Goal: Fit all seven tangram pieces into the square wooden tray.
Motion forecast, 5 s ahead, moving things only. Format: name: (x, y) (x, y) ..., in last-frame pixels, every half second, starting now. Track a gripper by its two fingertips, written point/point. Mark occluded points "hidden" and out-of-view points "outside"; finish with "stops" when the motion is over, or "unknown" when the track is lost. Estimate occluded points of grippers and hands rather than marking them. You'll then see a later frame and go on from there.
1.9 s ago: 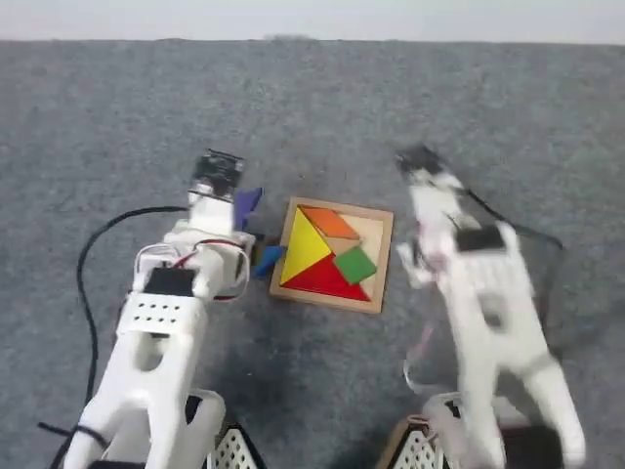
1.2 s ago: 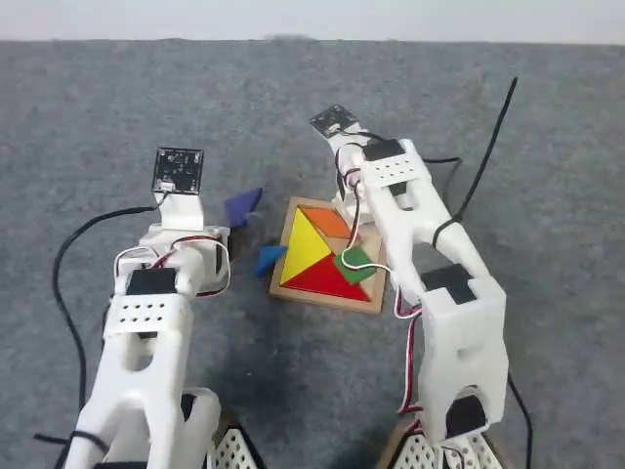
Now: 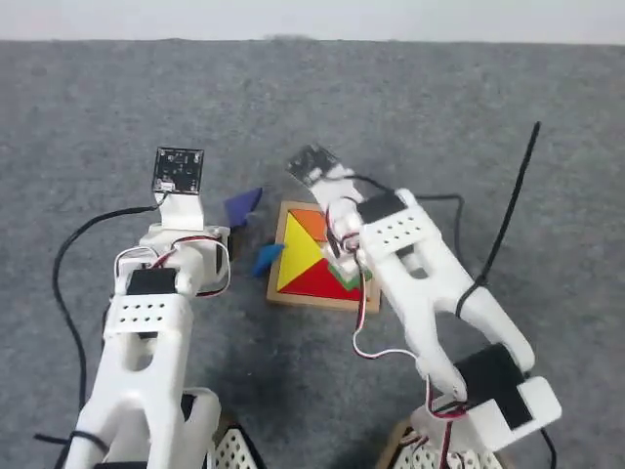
square wooden tray: (325, 257) (325, 257) (325, 257) (325, 257) (325, 257) (339, 256) (356, 256) (372, 257) (372, 257) (386, 249) (399, 240)
large yellow triangle: (297, 252) (297, 252) (297, 252) (297, 252) (297, 252) (310, 257) (327, 263) (346, 267) (346, 267) (359, 258) (373, 249)
large red triangle: (323, 283) (323, 283) (323, 283) (323, 283) (323, 283) (341, 283) (363, 282) (387, 279) (387, 279) (399, 272) (412, 264)
orange parallelogram: (319, 227) (319, 227) (319, 227) (320, 227) (320, 227) (328, 227) (338, 229) (351, 232) (351, 232) (364, 224) (378, 216)
green square: (349, 271) (349, 272) (351, 272) (355, 272) (356, 278) (371, 273) (390, 265) (410, 258) (410, 258) (422, 250) (433, 242)
small brown triangle: hidden hidden (336, 250) (340, 249) (341, 251) hidden hidden (393, 235) (393, 235) (405, 226) (418, 217)
right gripper: (355, 267)/(366, 259) (351, 257)/(363, 250) (350, 249)/(361, 242) (354, 248)/(366, 241) (359, 257)/(371, 250) (363, 267)/(375, 260) (387, 267)/(399, 261) (440, 250)/(455, 246) (402, 263)/(427, 254) (414, 256)/(439, 247) (425, 249)/(451, 240)

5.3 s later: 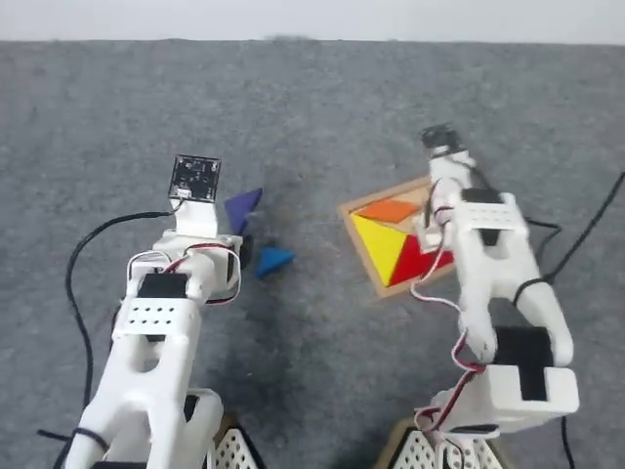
square wooden tray: (407, 235) (410, 235) (412, 235) (412, 235) (380, 247) (346, 259) stops
large yellow triangle: (381, 244) (384, 244) (386, 243) (386, 243) (351, 252) (316, 257) stops
large red triangle: (419, 259) (422, 258) (424, 257) (424, 257) (388, 272) (346, 285) stops
orange parallelogram: (387, 211) (389, 210) (391, 209) (391, 209) (365, 219) (342, 229) stops
green square: (440, 237) (464, 228) (479, 227) stops
small brown triangle: (426, 211) (428, 210) (430, 210) (430, 210) (403, 227) (374, 247) (370, 252) (371, 254) stops
right gripper: (432, 244)/(458, 235) (456, 231)/(484, 227) (470, 224)/(499, 223) (465, 217)/(488, 217) (436, 232)/(452, 230) (406, 248)/(419, 245) (368, 244)/(380, 242) (361, 245)/(373, 244) (364, 248)/(375, 247) (359, 253)/(370, 252) (361, 248)/(373, 247)

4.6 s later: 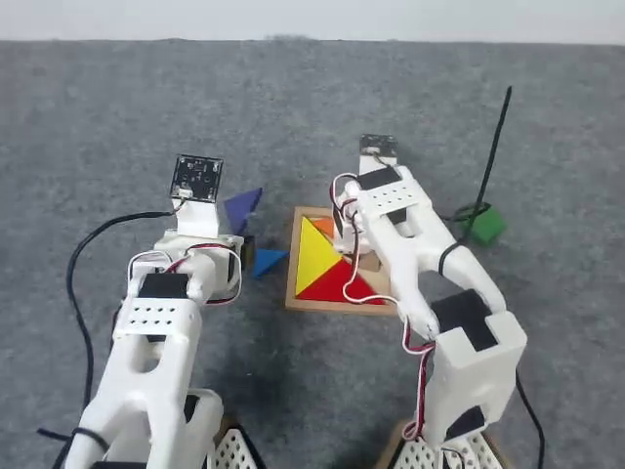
small brown triangle: (368, 262) (367, 255) (368, 251) (367, 250) (367, 245) (380, 228) (381, 222) hidden hidden hidden hidden
right gripper: (357, 254)/(369, 253) (362, 247)/(374, 246) (366, 234)/(377, 233) (356, 246)/(368, 245) (357, 245)/(368, 244) (381, 231)/(393, 229) (423, 225)/(436, 224) (420, 225)/(432, 223) (384, 228)/(396, 224) (348, 230)/(360, 226) (354, 245)/(365, 241)

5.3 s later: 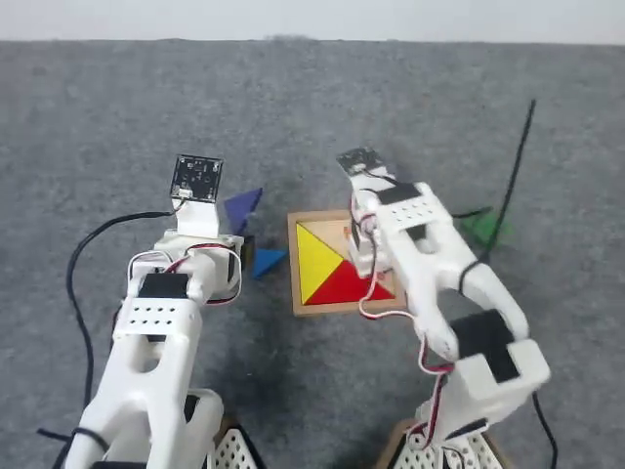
square wooden tray: (346, 262) (346, 262) (354, 269) (362, 276) stops
large yellow triangle: (314, 262) (314, 262) (322, 269) (329, 276) stops
large red triangle: (347, 287) (347, 287) (354, 295) (362, 303) stops
orange parallelogram: (369, 253) (375, 261) (383, 268) (391, 275) (396, 279) (391, 276) (389, 277) (394, 279) (396, 280) stops
small brown triangle: hidden hidden hidden hidden (395, 246) hidden hidden hidden hidden (360, 245) (360, 245)
right gripper: (373, 265)/(385, 260) (364, 240)/(376, 234) (365, 243)/(377, 237) (366, 246)/(378, 240) (382, 248)/(394, 243) (373, 249)/(385, 244) (338, 257)/(349, 250) (361, 272)/(372, 265) (386, 272)/(397, 266) (402, 268)/(414, 263) (393, 258)/(405, 253)

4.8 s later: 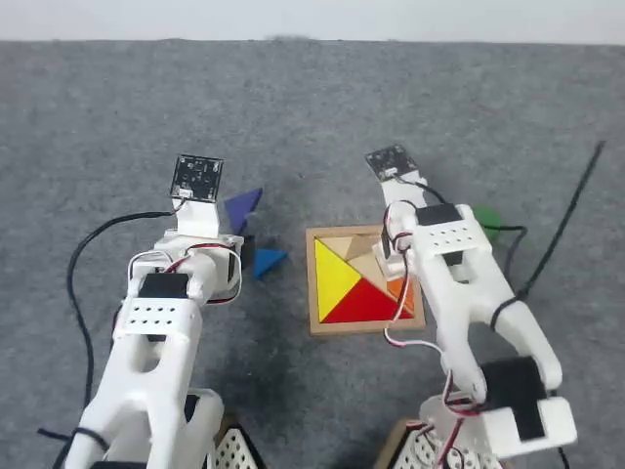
small brown triangle: (360, 245) (360, 245) (360, 245) hidden hidden (377, 253) (379, 250) (379, 248) (378, 249) (376, 253) (376, 267)
right gripper: (397, 269)/(409, 264) (387, 242)/(398, 237) (336, 243)/(348, 236) (336, 257)/(346, 249) (353, 257)/(364, 251) (365, 246)/(377, 241) (366, 246)/(378, 241) (369, 233)/(380, 228) (370, 241)/(381, 236) (369, 254)/(380, 248) (366, 260)/(378, 254)

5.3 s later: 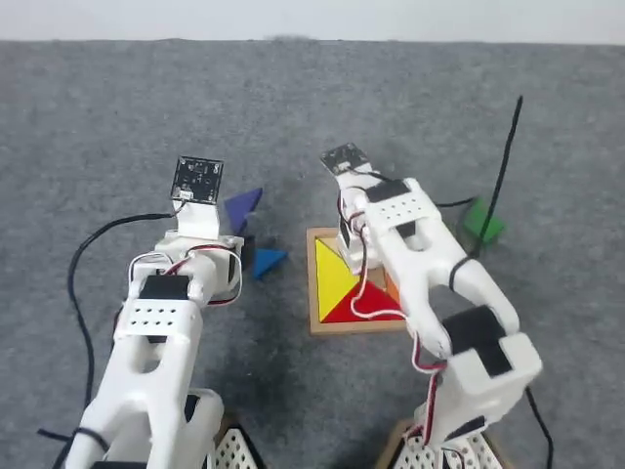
green square: (483, 225) (483, 225) hidden (483, 225) (487, 224) (498, 225) (492, 225) (479, 217) (460, 203) (404, 235) (365, 262)
right gripper: (368, 267)/(380, 261) (376, 278)/(388, 273) (429, 247)/(448, 245) (457, 226)/(485, 229) (464, 220)/(503, 227) (476, 220)/(523, 234) (471, 221)/(513, 232) (459, 212)/(498, 221) (442, 198)/(480, 206) (387, 238)/(422, 230) (348, 271)/(382, 250)

